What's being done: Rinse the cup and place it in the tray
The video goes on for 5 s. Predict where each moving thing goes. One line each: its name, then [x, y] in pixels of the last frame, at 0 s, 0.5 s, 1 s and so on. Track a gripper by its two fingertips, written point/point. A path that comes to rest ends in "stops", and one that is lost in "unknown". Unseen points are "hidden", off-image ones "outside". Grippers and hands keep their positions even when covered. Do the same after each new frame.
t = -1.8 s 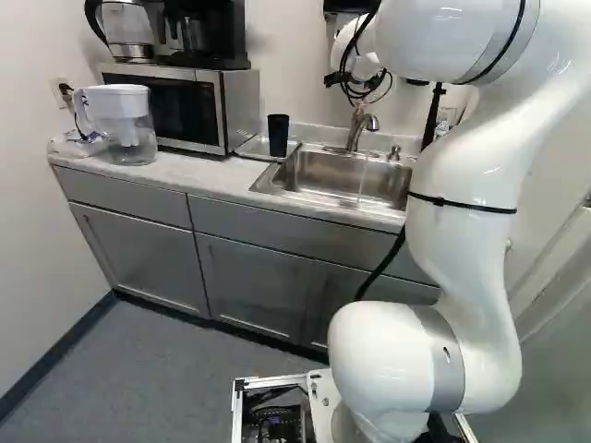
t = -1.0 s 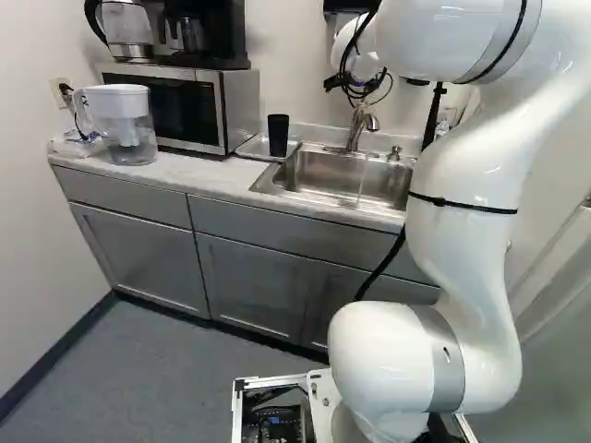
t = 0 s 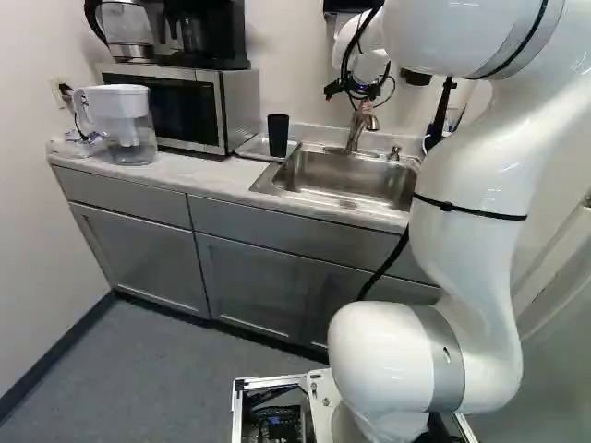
black gripper with orange tips: [329, 98]/[370, 102] [330, 88]/[372, 93] [327, 89]/[370, 95] [324, 91]/[368, 97] [322, 103]/[366, 110] [321, 117]/[365, 124] [323, 132]/[367, 139] [325, 147]/[370, 153] [336, 157]/[382, 164] [339, 158]/[386, 165] [340, 158]/[387, 165]

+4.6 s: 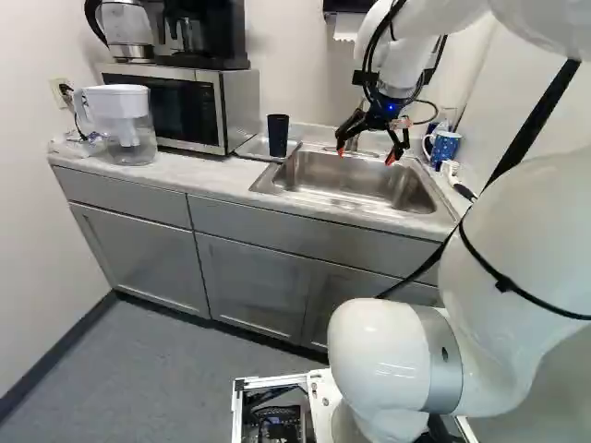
metal faucet handle: [359, 106] [359, 106] [358, 105] [358, 105] [357, 104] [356, 102] [350, 100] [333, 98] [325, 97] [330, 97] [331, 97]

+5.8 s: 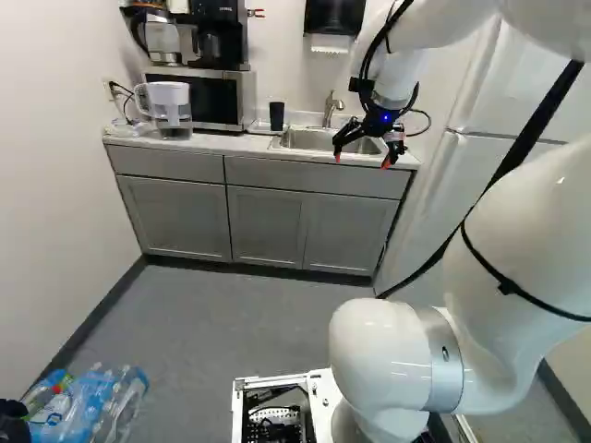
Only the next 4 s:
black gripper with orange tips: [337, 163]/[383, 170] [332, 169]/[378, 174] [327, 175]/[370, 180] [319, 182]/[363, 186] [313, 188]/[356, 192] [308, 194]/[352, 198] [305, 198]/[349, 202] [304, 200]/[347, 205] [303, 202]/[346, 207]

